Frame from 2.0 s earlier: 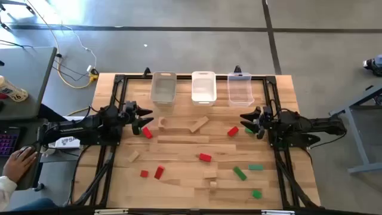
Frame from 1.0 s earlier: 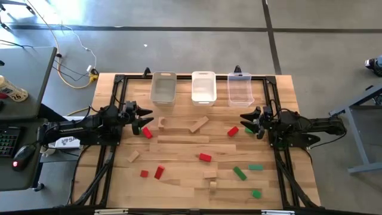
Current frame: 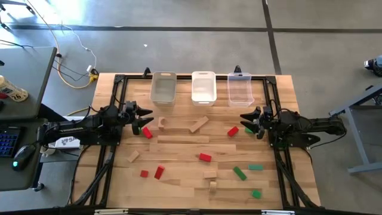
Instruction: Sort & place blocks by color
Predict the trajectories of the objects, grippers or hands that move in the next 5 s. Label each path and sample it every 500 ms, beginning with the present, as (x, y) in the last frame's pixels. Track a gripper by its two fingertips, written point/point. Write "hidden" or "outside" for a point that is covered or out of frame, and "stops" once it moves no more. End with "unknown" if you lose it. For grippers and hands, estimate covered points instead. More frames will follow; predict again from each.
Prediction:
robot's right gripper: (240, 122)/(240, 116) (240, 122)/(240, 116) (240, 122)/(240, 116) (240, 122)/(240, 116) (240, 121)/(240, 116) (243, 113)/(242, 109) (254, 100)/(253, 96) (257, 96)/(257, 92) (245, 107)/(248, 101) (233, 120)/(237, 113) (229, 125)/(232, 117)

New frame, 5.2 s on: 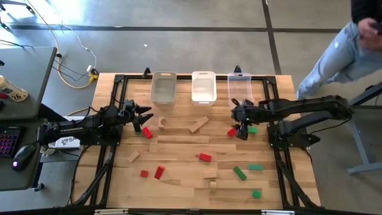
robot's right gripper: (232, 127)/(234, 118) (232, 133)/(231, 125) (234, 136)/(231, 128) (234, 136)/(231, 128) (234, 135)/(233, 131) (224, 133)/(225, 129) (218, 121)/(219, 118) (227, 103)/(229, 101) (240, 85)/(244, 83) (242, 87)/(246, 86) (239, 97)/(242, 96)

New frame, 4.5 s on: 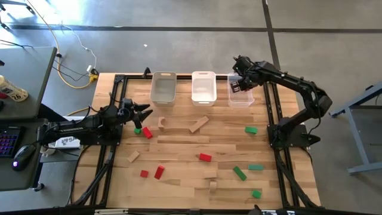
robot's left gripper: (151, 106)/(153, 111) (151, 106)/(153, 110) (151, 106)/(153, 109) (151, 106)/(152, 111) (150, 106)/(153, 110) (153, 104)/(158, 107) (153, 111)/(160, 113) (155, 118)/(163, 120) (156, 121)/(164, 122) (158, 122)/(163, 123) (163, 121)/(164, 121)
robot's right gripper: (242, 87)/(246, 86) (239, 97)/(242, 96) (237, 96)/(241, 96) (234, 93)/(240, 92) (234, 89)/(241, 87) (230, 82)/(236, 80) (228, 83)/(234, 80) (228, 83)/(234, 80) (228, 83)/(234, 80) (228, 84)/(234, 80) (224, 88)/(230, 85)

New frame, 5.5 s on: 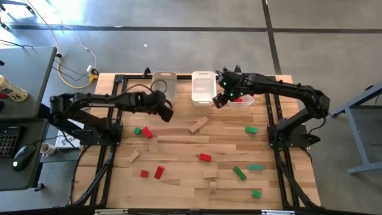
robot's left gripper: (166, 108)/(167, 108) (164, 91)/(165, 92) (163, 88)/(164, 89) (162, 90)/(164, 91) (163, 90)/(166, 94) (164, 86)/(167, 91) (168, 79)/(172, 84) (172, 79)/(175, 84) (172, 79)/(175, 84) (172, 79)/(175, 84) (170, 81)/(173, 86)
robot's right gripper: (218, 101)/(223, 98) (215, 114)/(220, 110) (214, 127)/(219, 123) (224, 144)/(230, 140) (231, 161)/(238, 156) (233, 170)/(242, 164) (233, 173)/(242, 167) (234, 177)/(242, 169) (234, 177)/(241, 170) (235, 176)/(237, 174) (226, 171)/(229, 169)

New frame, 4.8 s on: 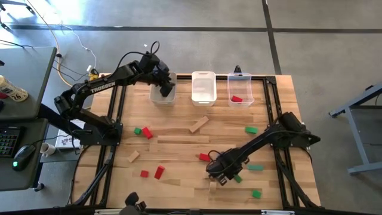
long green block: (236, 176) hidden hidden hidden hidden hidden (207, 93) (207, 93) hidden hidden hidden
robot's left gripper: (171, 80)/(174, 85) (170, 84)/(173, 89) (171, 90)/(173, 95) (169, 98)/(172, 103) (168, 104)/(171, 110) (168, 108)/(171, 113) (158, 109)/(162, 114) (151, 118)/(157, 122) (147, 122)/(153, 126) (144, 123)/(146, 130) (150, 124)/(146, 130)
robot's right gripper: (231, 175)/(233, 173) (219, 159)/(222, 157) (212, 132)/(214, 131) (202, 111)/(204, 110) (202, 89)/(203, 87) (202, 86)/(204, 84) (202, 92)/(204, 90) (204, 93)/(207, 91) (204, 93)/(207, 90) (202, 97)/(206, 94) (205, 89)/(208, 86)

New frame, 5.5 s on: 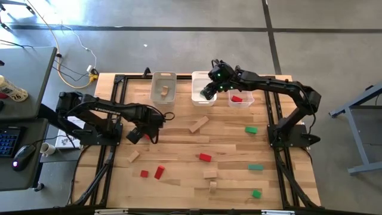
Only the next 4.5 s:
red rectangular block: (147, 133) hidden hidden hidden hidden (177, 114) (187, 106) (194, 103) (197, 103) (199, 102)
robot's left gripper: (148, 127)/(143, 133) (147, 128)/(141, 133) (150, 127)/(145, 132) (148, 129)/(145, 132) (154, 130)/(152, 133) (175, 113)/(174, 116) (187, 105)/(187, 109) (195, 105)/(196, 109) (199, 105)/(199, 109) (198, 101)/(199, 109)
robot's right gripper: (204, 88)/(208, 85) (205, 88)/(208, 85) (205, 88)/(208, 85) (204, 89)/(208, 86) (201, 96)/(204, 93) (201, 102)/(203, 98) (194, 105)/(195, 95) (194, 107)/(195, 97) (195, 106)/(195, 99) (196, 105)/(196, 102)

